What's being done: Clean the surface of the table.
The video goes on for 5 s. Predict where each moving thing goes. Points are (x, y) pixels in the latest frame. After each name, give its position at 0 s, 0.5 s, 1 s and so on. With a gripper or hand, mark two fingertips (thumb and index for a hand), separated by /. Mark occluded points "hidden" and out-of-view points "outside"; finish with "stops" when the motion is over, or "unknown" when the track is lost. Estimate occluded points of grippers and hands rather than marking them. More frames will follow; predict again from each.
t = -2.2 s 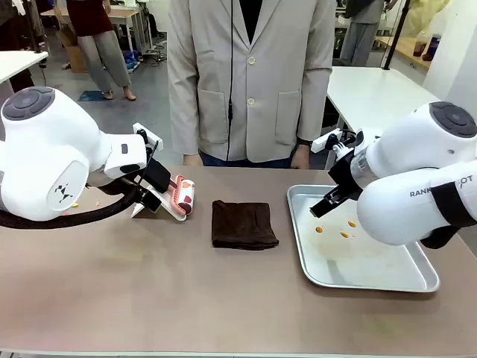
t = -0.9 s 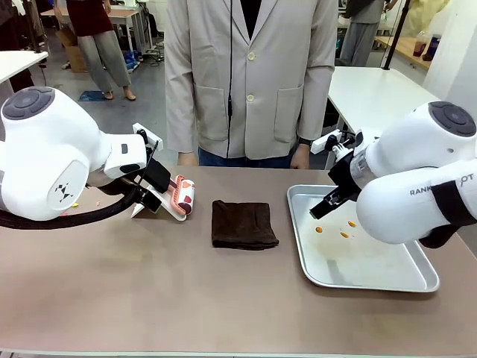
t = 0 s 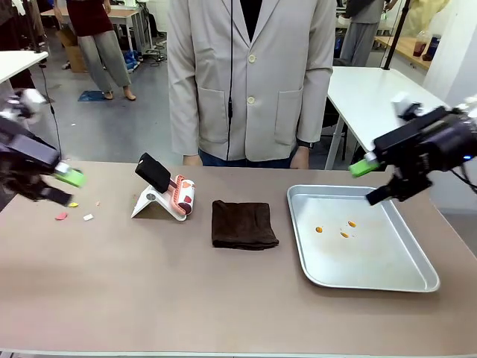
robot's left gripper: (76, 186)/(67, 203) outside (3, 161)/(9, 194) outside/(2, 201) (15, 150)/(11, 179) (94, 124)/(75, 146) (127, 148)/(103, 161) (142, 150)/(119, 163) (158, 154)/(135, 171) (158, 156)/(135, 172) (159, 166)/(136, 181)
robot's right gripper: (369, 201)/(354, 172) (453, 191)/(459, 151) outside outside (457, 176)/(446, 144) (339, 191)/(307, 181) (294, 221)/(261, 216) (288, 228)/(255, 215) (287, 226)/(254, 211) (286, 226)/(253, 212) (276, 219)/(245, 211)

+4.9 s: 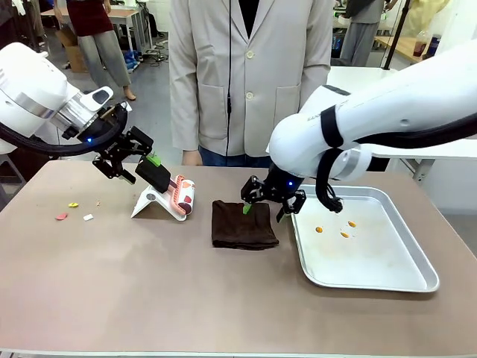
pink lint roller with black handle: (168, 185) (168, 185) (168, 185) (168, 185) (169, 185) (169, 181) (163, 161) (107, 161) (21, 176) (3, 178) (1, 177)
dark brown cloth: (243, 225) (243, 225) (243, 225) (242, 225) (240, 225) (237, 225) (241, 206) (284, 189) (348, 181) (378, 184) (399, 190)
robot's left gripper: (158, 165)/(135, 181) (162, 165)/(139, 181) (163, 170)/(148, 180) (160, 172)/(151, 178) (157, 174)/(151, 177) (157, 173)/(152, 177) (146, 151)/(143, 156) (96, 140)/(97, 148) outside outside outside
robot's right gripper: (277, 220)/(246, 211) (270, 224)/(239, 216) (268, 224)/(242, 218) (263, 225)/(248, 222) (254, 224)/(250, 224) (252, 224)/(249, 223) (241, 198)/(239, 196) (272, 167)/(272, 164) (353, 165)/(355, 162) (414, 172)/(415, 168) (417, 179)/(418, 176)

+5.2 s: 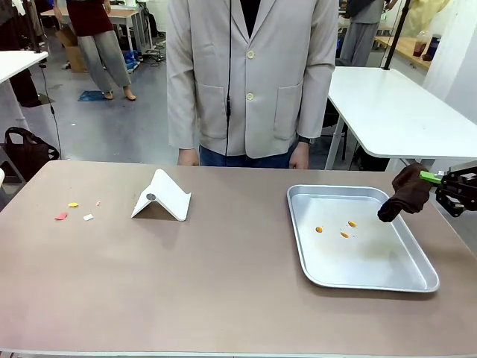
pink lint roller with black handle: (1, 176) (1, 176) (1, 176) (1, 178) (3, 189) (7, 203) (15, 206) (28, 207) (43, 208) (60, 207) (75, 199)
yellow paper scrap: (73, 204) (73, 204) (73, 204) (73, 204) (73, 204) (73, 204) (73, 204) hidden hidden hidden (100, 181)
hand on the left: (197, 166)/(191, 174) (190, 164)/(182, 173) (156, 157)/(137, 167) (129, 152)/(101, 163) (131, 152)/(103, 163) (132, 152)/(103, 163) (130, 152)/(101, 163) (145, 158)/(124, 168) (166, 166)/(153, 175) (182, 172)/(176, 181) outside
hand on the right: (291, 165)/(297, 171) (290, 165)/(296, 171) (290, 165)/(296, 171) (291, 165)/(297, 171) (291, 165)/(297, 171) (291, 165)/(297, 171) (289, 164)/(295, 170) (286, 164)/(292, 169) (281, 164)/(287, 169) (279, 166)/(284, 170) (281, 171)/(286, 176)
robot's left gripper: outside outside outside outside outside outside outside outside (9, 214)/(6, 221) (37, 210)/(34, 216) (64, 201)/(62, 208)

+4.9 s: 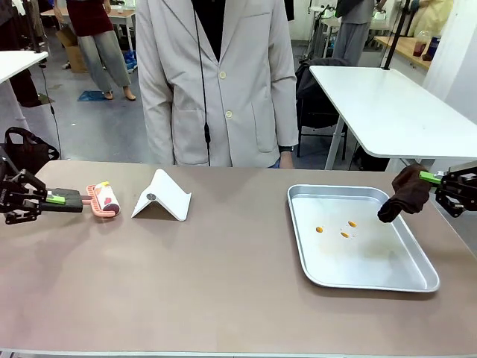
pink lint roller with black handle: (81, 201) (53, 195) (25, 189) (8, 221) (6, 233) stops
dark brown cloth: (407, 192) (407, 192) (407, 192) (407, 192) (407, 192) (407, 192) (407, 192) (391, 203) (385, 214) (378, 221) (370, 227)
yellow paper scrap: (105, 183) (81, 173) (57, 162) (28, 195) (22, 208) stops
pink paper scrap: hidden hidden (56, 180) (34, 218) (27, 232) stops
hand on the left: outside outside (189, 167)/(183, 175) (204, 168)/(198, 176) (214, 167)/(208, 176) (208, 168)/(202, 176) (205, 169)/(199, 177) stops
hand on the right: (281, 172)/(286, 177) (280, 169)/(286, 174) (279, 166)/(285, 172) (292, 165)/(298, 171) (303, 169)/(308, 175) (296, 169)/(301, 175) stops
robot's left gripper: (62, 203)/(59, 209) (61, 194)/(59, 201) outside outside outside stops
robot's right gripper: (416, 179)/(418, 176) (416, 179)/(418, 176) (416, 179)/(418, 176) (416, 179)/(417, 176) (416, 179)/(417, 176) (416, 179)/(417, 176) (416, 179)/(417, 176) (400, 189)/(401, 186) (387, 205)/(385, 204) (385, 216)/(382, 216) (360, 225)/(357, 224)

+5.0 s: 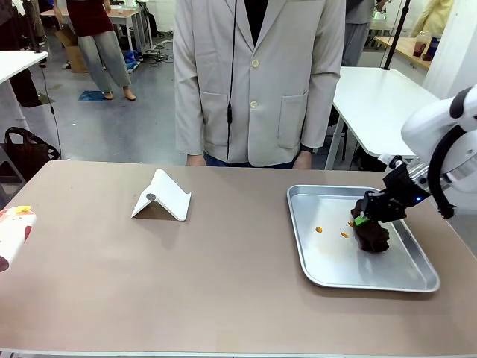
dark brown cloth: (370, 227) (356, 227) (330, 231) (323, 233) (336, 230) (356, 221) (349, 200) (353, 178) (407, 167) (439, 186) (431, 203)
robot's right gripper: (360, 225)/(357, 224) (341, 226)/(339, 225) (310, 231)/(308, 230) (305, 233)/(303, 232) (323, 225)/(321, 224) (350, 220)/(348, 219) (344, 208)/(343, 205) (357, 158)/(359, 154) (421, 142)/(424, 138) (447, 173)/(450, 170) (441, 187)/(443, 183)

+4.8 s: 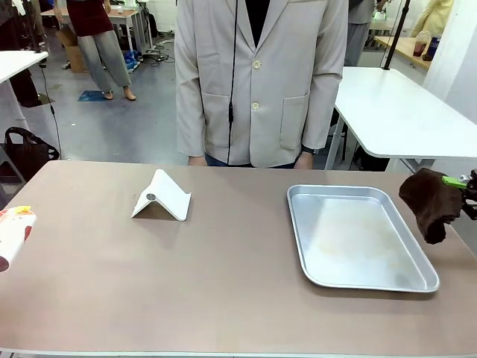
pink lint roller with black handle: (6, 233) (6, 233) (6, 233) (7, 232) (13, 221) (45, 189) (115, 181) (166, 176) (176, 176) (180, 177) (183, 177)
dark brown cloth: (430, 202) (432, 205) (433, 205) (432, 205) (415, 199) (347, 186) (288, 204) (251, 217) (253, 218) (256, 219) (257, 222)
yellow paper scrap: (23, 209) (23, 209) (23, 209) (24, 208) (39, 199) (98, 173) (155, 178) (196, 177) (204, 176) (205, 178) (206, 179)
pink paper scrap: (28, 233) (28, 233) (28, 233) (28, 232) (42, 223) (96, 197) (149, 198) (190, 196) (198, 195) (200, 196) (202, 197)
robot's left gripper: outside outside outside outside outside outside (129, 142)/(122, 148) (155, 161)/(147, 165) (161, 160)/(153, 164) (171, 164)/(164, 167) (175, 164)/(168, 167)
robot's right gripper: (440, 186)/(442, 182) (442, 188)/(444, 184) (442, 188)/(444, 184) (442, 188)/(444, 184) (429, 183)/(431, 179) (364, 165)/(365, 161) (263, 184)/(262, 181) (253, 202)/(251, 200) (256, 204)/(254, 201) (263, 207)/(261, 205) (263, 213)/(260, 212)

